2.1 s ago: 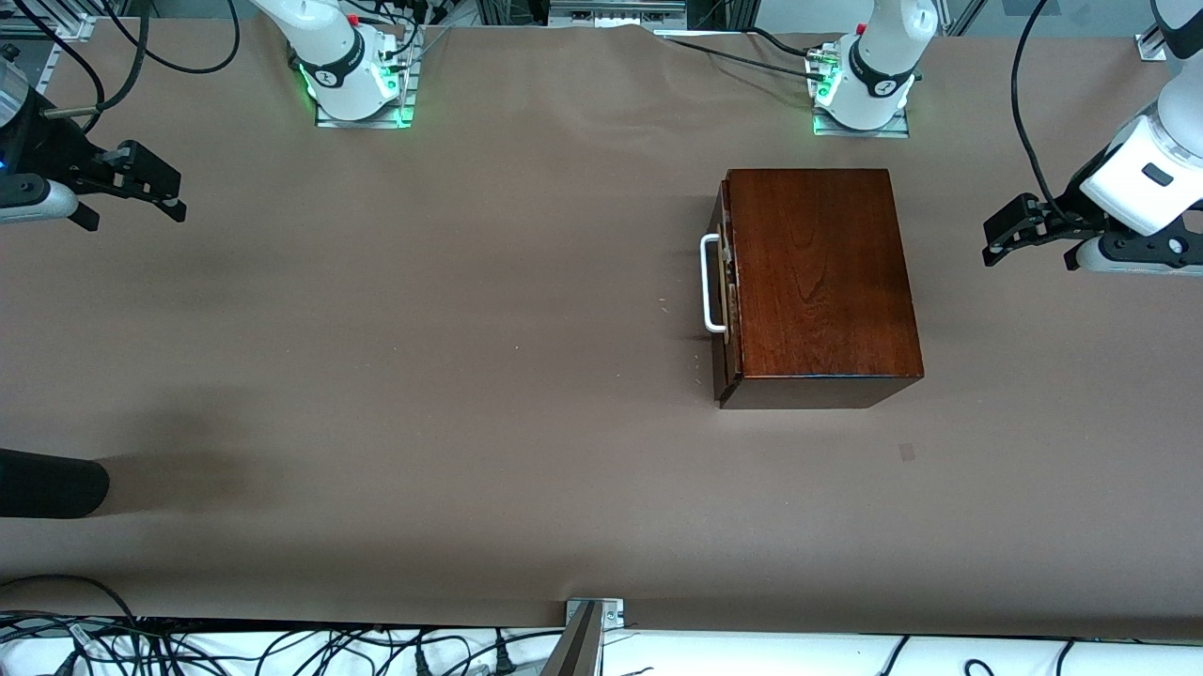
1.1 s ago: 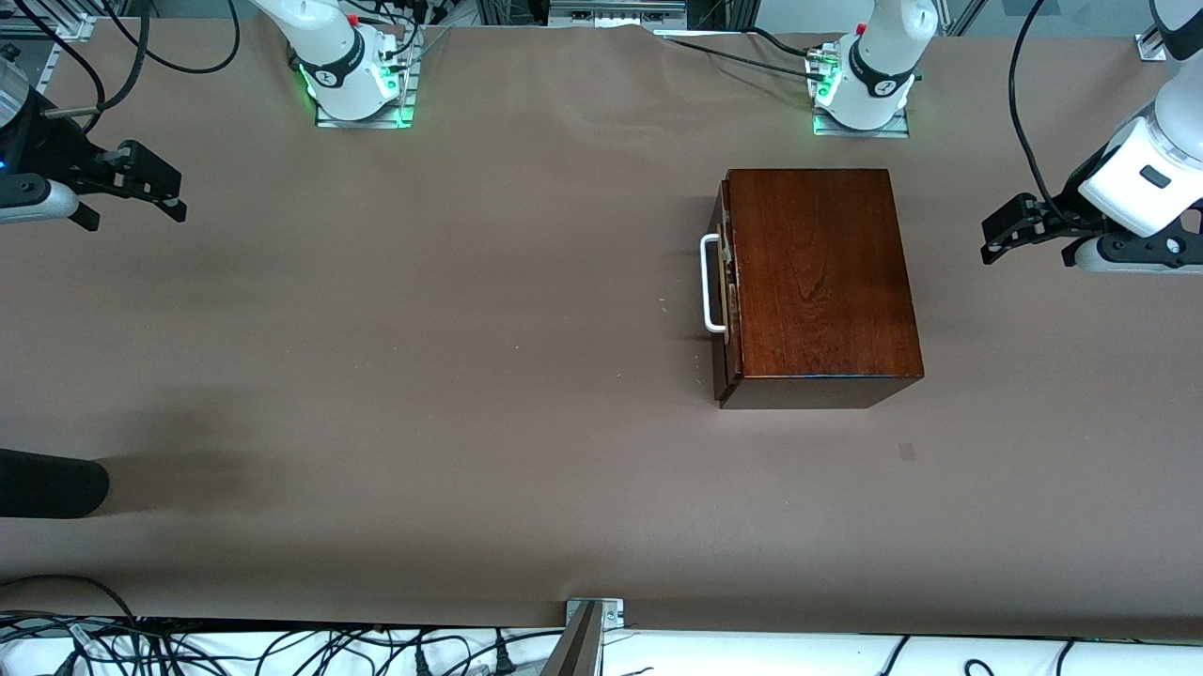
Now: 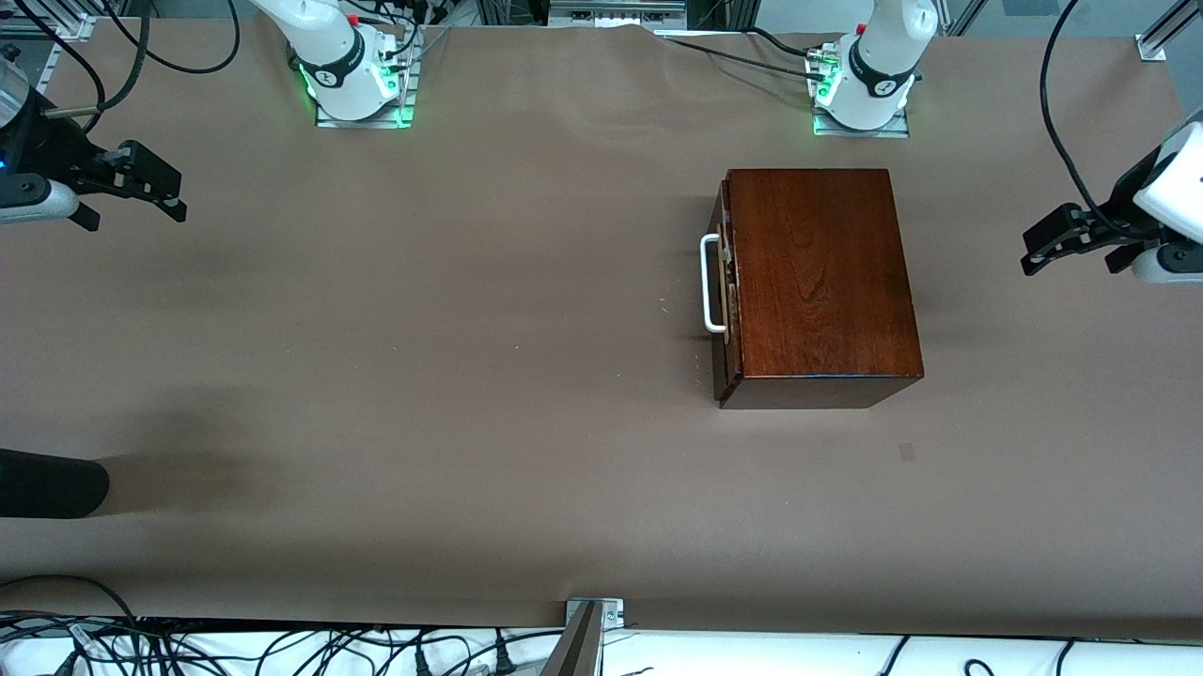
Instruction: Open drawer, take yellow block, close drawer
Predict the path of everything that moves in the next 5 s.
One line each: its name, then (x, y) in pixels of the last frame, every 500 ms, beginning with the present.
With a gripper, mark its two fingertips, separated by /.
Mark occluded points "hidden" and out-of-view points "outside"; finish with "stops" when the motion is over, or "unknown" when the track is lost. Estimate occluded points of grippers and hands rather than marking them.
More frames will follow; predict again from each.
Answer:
wooden drawer with white handle: (804, 285) (804, 285) (804, 285) (804, 285) (804, 285) (804, 285) (804, 285) (803, 285) (788, 285) (767, 285) (753, 285)
yellow block: hidden hidden hidden hidden hidden hidden hidden hidden (732, 261) (712, 261) (699, 261)
robot's left gripper: (1029, 265)/(1109, 263) (991, 264)/(1068, 264) (792, 284)/(860, 288) (672, 284)/(733, 286) (644, 287)/(700, 284) (654, 291)/(707, 289) (660, 294)/(713, 289) (657, 294)/(708, 290) (639, 291)/(690, 286) (617, 291)/(667, 286) (604, 290)/(655, 285)
robot's right gripper: (100, 224)/(180, 216) (100, 224)/(180, 216) (100, 224)/(180, 216) (100, 224)/(180, 216) (99, 224)/(180, 216) (97, 227)/(178, 219) (95, 238)/(176, 230) (99, 242)/(180, 234) (104, 247)/(184, 239) (119, 259)/(196, 251) (125, 263)/(201, 255)

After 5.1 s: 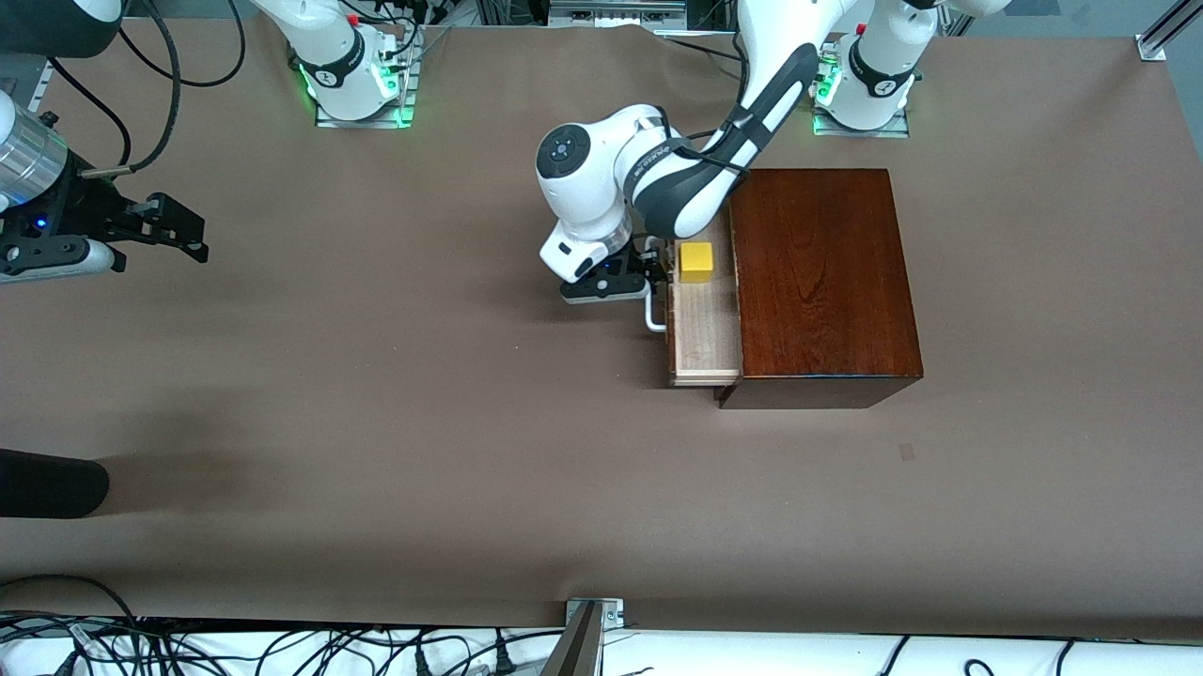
robot's left gripper: (599, 289)/(650, 285) (590, 286)/(641, 282) (586, 286)/(637, 282) (578, 275)/(632, 271) (682, 257)/(750, 259) (879, 257)/(958, 272) (999, 223)/(1080, 237) (1006, 227)/(1086, 240) (1004, 227)/(1082, 238) (1018, 220)/(1097, 230) (1009, 227)/(1084, 238)
robot's right gripper: (126, 265)/(202, 256) (132, 265)/(207, 257) (172, 268)/(246, 255) (173, 268)/(247, 254) (175, 262)/(248, 249) (328, 243)/(390, 207) (550, 246)/(583, 193) (643, 271)/(654, 219) (671, 275)/(673, 228) (677, 279)/(677, 232) (675, 284)/(674, 240)

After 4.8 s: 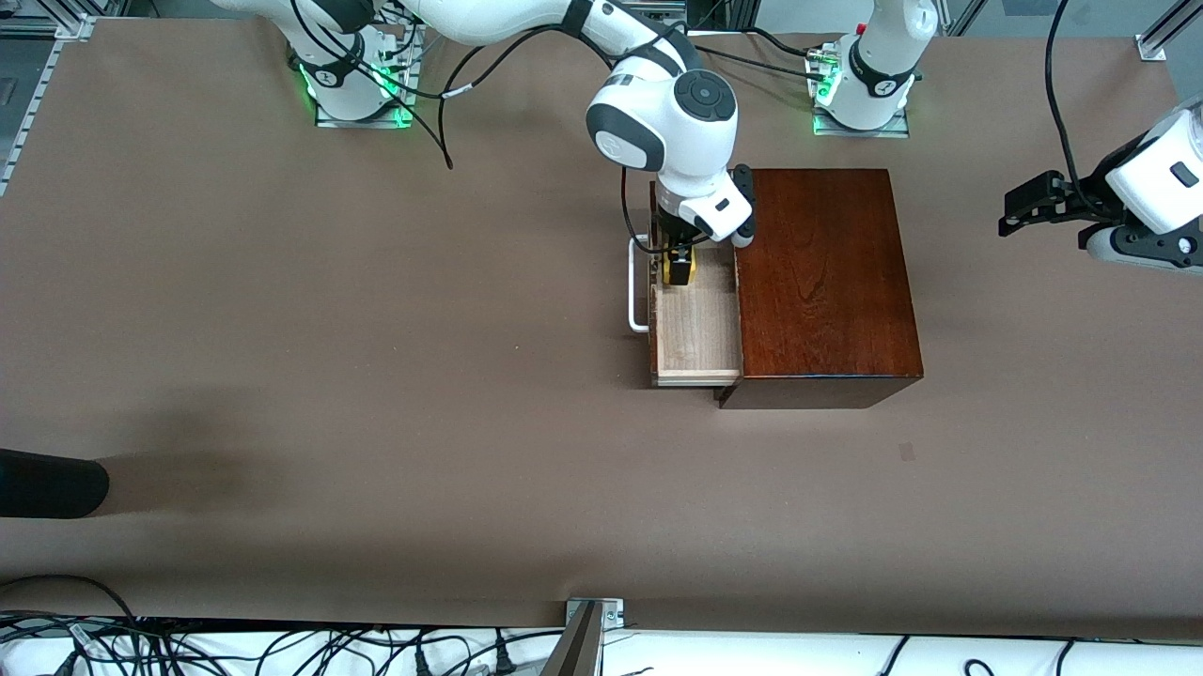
wooden drawer with white handle: (731, 285) (731, 285) (731, 285) (731, 285) (731, 285) (731, 285) (731, 285) (731, 285) (734, 285) (742, 285) (761, 285)
yellow block: (679, 265) (677, 266) (664, 246) (507, 307) (363, 350) (310, 359) (320, 352) (326, 339) stops
robot's left gripper: (1006, 226)/(1082, 238) (1010, 226)/(1085, 238) (1014, 227)/(1089, 238) (1008, 236)/(1083, 248) (948, 249)/(1017, 267) (855, 222)/(918, 252) (668, 210)/(710, 261) (608, 226)/(613, 283) (618, 259)/(609, 311) (626, 262)/(624, 314) (652, 260)/(653, 312)
robot's right gripper: (675, 282)/(675, 237) (674, 281)/(673, 255) (662, 259)/(664, 230) (495, 306)/(517, 273) (313, 367)/(349, 339) (284, 362)/(318, 349) (304, 353)/(335, 348) (310, 339)/(339, 336) (307, 338)/(343, 334) (233, 364)/(293, 358) (172, 289)/(244, 281)

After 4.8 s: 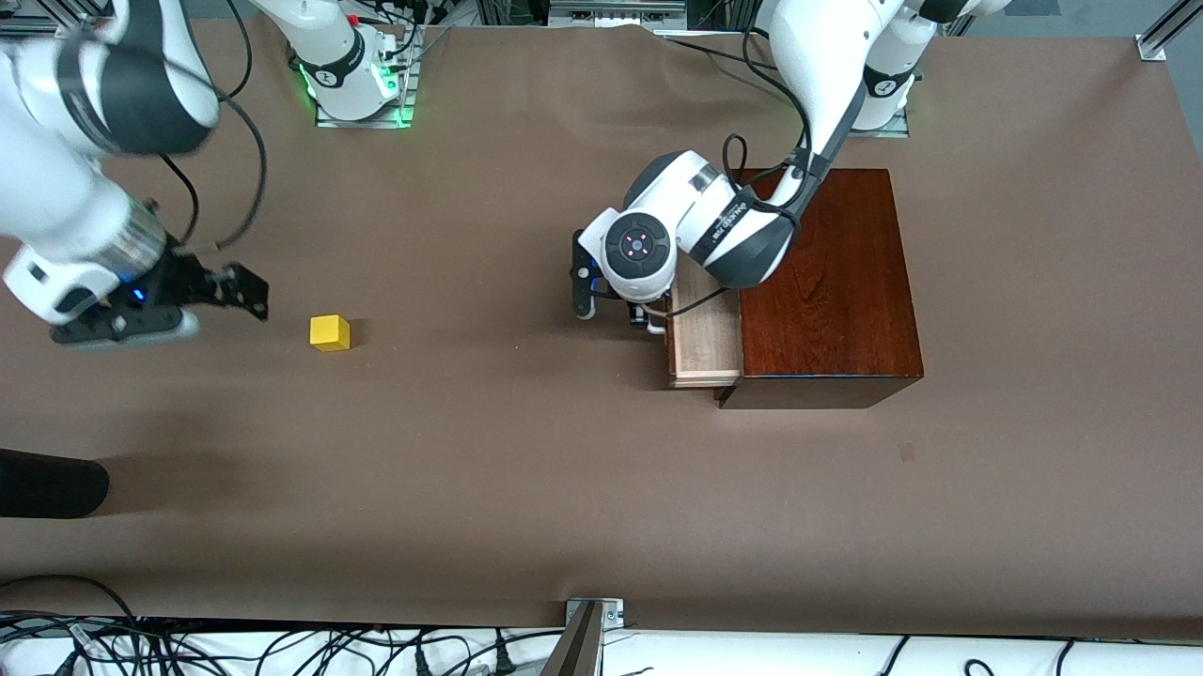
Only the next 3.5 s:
wooden drawer with white handle: (748, 285) (787, 285) (804, 285) stops
robot's left gripper: (641, 261)/(641, 313) (679, 260)/(682, 313) (701, 263)/(705, 316) (690, 252)/(709, 307) (780, 278)/(817, 333) (797, 286)/(839, 339) (882, 300)/(938, 349) (975, 272)/(1055, 287)
robot's right gripper: (192, 320)/(260, 312) (132, 249)/(208, 242) (115, 247)/(193, 242) stops

